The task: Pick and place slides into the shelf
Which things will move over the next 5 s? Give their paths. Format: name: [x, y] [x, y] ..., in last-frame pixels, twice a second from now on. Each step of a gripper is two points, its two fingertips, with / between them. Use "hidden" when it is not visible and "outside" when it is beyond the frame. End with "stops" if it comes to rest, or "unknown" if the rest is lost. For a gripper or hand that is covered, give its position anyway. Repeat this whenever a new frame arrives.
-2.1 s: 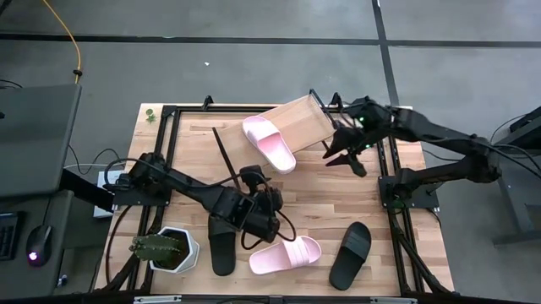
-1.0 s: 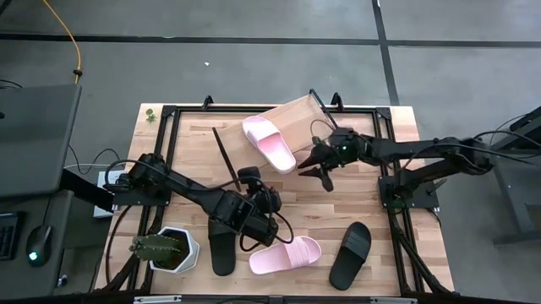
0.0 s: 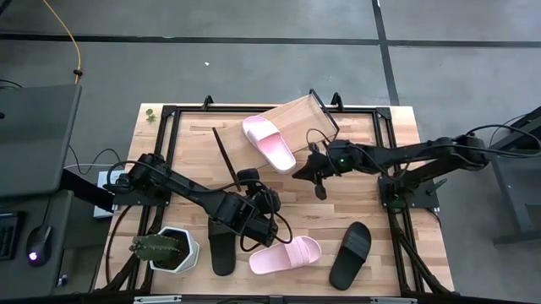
robot's left gripper: [270, 188]/[270, 189] [271, 189]/[271, 189] [271, 189]/[271, 190] [271, 189]/[271, 190] [271, 189]/[271, 190] [271, 189]/[271, 190] [271, 189]/[271, 190] [271, 191]/[272, 192] [273, 200]/[273, 201] [272, 207]/[273, 208] [277, 233]/[277, 234]
robot's right gripper: [292, 177]/[292, 177] [288, 178]/[288, 178] [284, 176]/[284, 176] [284, 173]/[284, 173] [282, 173]/[282, 173] [282, 170]/[282, 170] [282, 167]/[282, 167] [284, 183]/[284, 183] [296, 214]/[296, 214] [305, 201]/[305, 201] [319, 189]/[319, 189]

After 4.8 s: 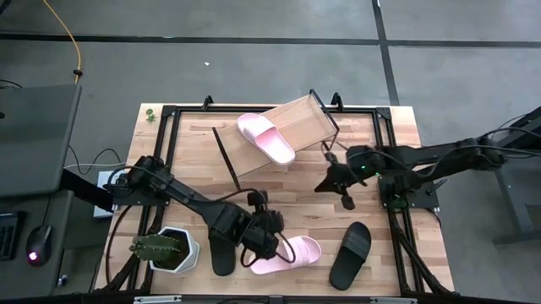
robot's left gripper: [277, 221]/[277, 222] [276, 248]/[276, 249] [277, 255]/[277, 256] [284, 249]/[281, 259] [289, 246]/[285, 258] [292, 248]/[288, 258] [292, 249]/[289, 260] [296, 246]/[293, 256] [301, 247]/[298, 257] [301, 242]/[299, 253] [301, 243]/[300, 248]

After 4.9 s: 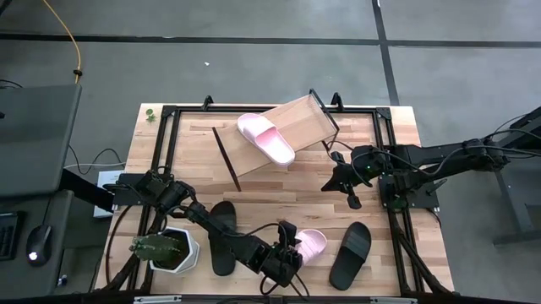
pink slide sandal: [296, 253] [297, 253] [298, 247] [297, 230] [293, 214] [288, 194] [287, 177] [285, 163] [283, 156] [281, 154] [279, 150]
robot's left gripper: [302, 241]/[300, 249] [301, 243]/[301, 244] [301, 234]/[301, 234] [296, 219]/[296, 219] [290, 206]/[290, 206] [284, 185]/[284, 185] [283, 166]/[283, 166] [283, 156]/[283, 156] [276, 147]/[276, 147] [274, 148]/[274, 148] [273, 141]/[273, 142]
robot's right gripper: [321, 190]/[321, 190] [321, 190]/[321, 190] [321, 189]/[321, 189] [321, 182]/[321, 182] [323, 173]/[323, 173] [324, 173]/[324, 173] [325, 174]/[325, 174] [324, 174]/[324, 174] [320, 189]/[320, 189] [308, 190]/[307, 183] [310, 196]/[309, 187]

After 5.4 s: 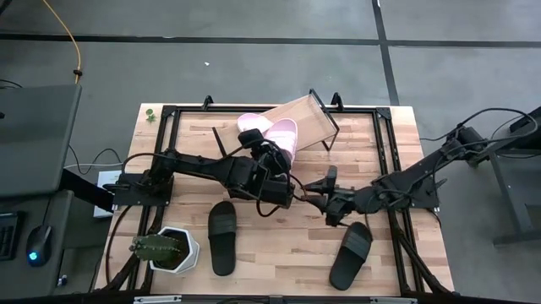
pink slide sandal: [278, 151] [278, 154] [279, 155] [280, 155] [281, 157] [281, 160] [280, 164] [275, 171] [270, 170] [268, 158] [264, 147]
robot's left gripper: [273, 141]/[273, 142] [273, 143]/[273, 144] [274, 144]/[274, 145] [275, 145]/[275, 145] [277, 148]/[278, 149] [278, 150]/[278, 151] [276, 149]/[277, 151] [262, 135]/[268, 148] [259, 136]/[264, 151] [261, 145]/[265, 159] [263, 149]/[266, 164]
robot's right gripper: [301, 197]/[300, 188] [283, 202]/[282, 195] [283, 203]/[281, 195] [282, 204]/[281, 197] [282, 202]/[280, 194] [280, 197]/[279, 190] [280, 194]/[280, 192] [279, 195]/[278, 193] [278, 184]/[277, 182] [276, 169]/[275, 167] [266, 155]/[265, 152]

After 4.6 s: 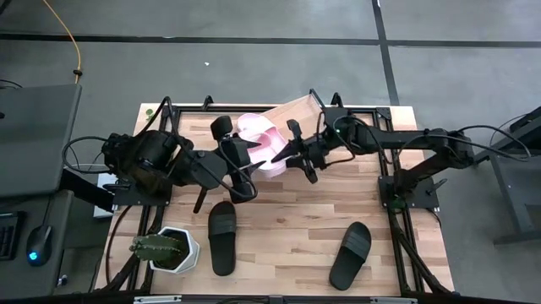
pink slide sandal: [265, 139] [265, 139] [265, 139] [265, 139] [263, 139] [258, 138] [254, 137] [253, 137] [249, 137] [244, 138] [242, 139]
pink slide sandal: [268, 156] [263, 144] [258, 138] [256, 134] [257, 133] [259, 133] [261, 131] [253, 125] [260, 127] [265, 130] [265, 131]
robot's left gripper: [261, 145]/[265, 160] [263, 149]/[267, 163] [264, 151]/[268, 165] [265, 153]/[268, 168] [264, 154]/[268, 168] [264, 154]/[268, 168] [265, 157]/[268, 171] [267, 158]/[270, 173] [271, 161]/[273, 176] stops
robot's right gripper: [274, 166]/[273, 163] [264, 154]/[263, 152] [256, 152]/[255, 150] [252, 146]/[251, 144] [253, 145]/[252, 143] [256, 149]/[255, 147] [252, 144]/[251, 142] [252, 134]/[251, 132] [252, 139]/[251, 137] [251, 144]/[250, 142] [254, 149]/[249, 137]

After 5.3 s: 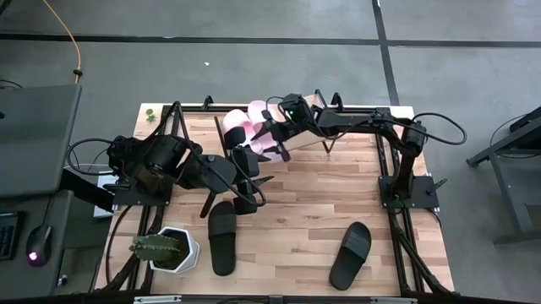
pink slide sandal: [242, 139] [244, 144] [247, 144] [252, 144] stops
robot's left gripper: [271, 161]/[273, 176] [271, 161]/[273, 175] [271, 162]/[274, 176] [271, 162]/[274, 176] [271, 162]/[274, 176] [269, 162]/[272, 176] [269, 162]/[272, 176] [269, 162]/[272, 177] [270, 163]/[273, 177] [256, 134]/[261, 149] [232, 119]/[237, 134]
robot's right gripper: [256, 155]/[251, 143] [258, 163]/[251, 151] [266, 162]/[260, 150] [273, 167]/[267, 156] [271, 165]/[265, 154] [269, 163]/[263, 151] [270, 165]/[263, 153] [271, 169]/[264, 152] [276, 168]/[269, 151] [268, 158]/[262, 140] [261, 155]/[260, 147]

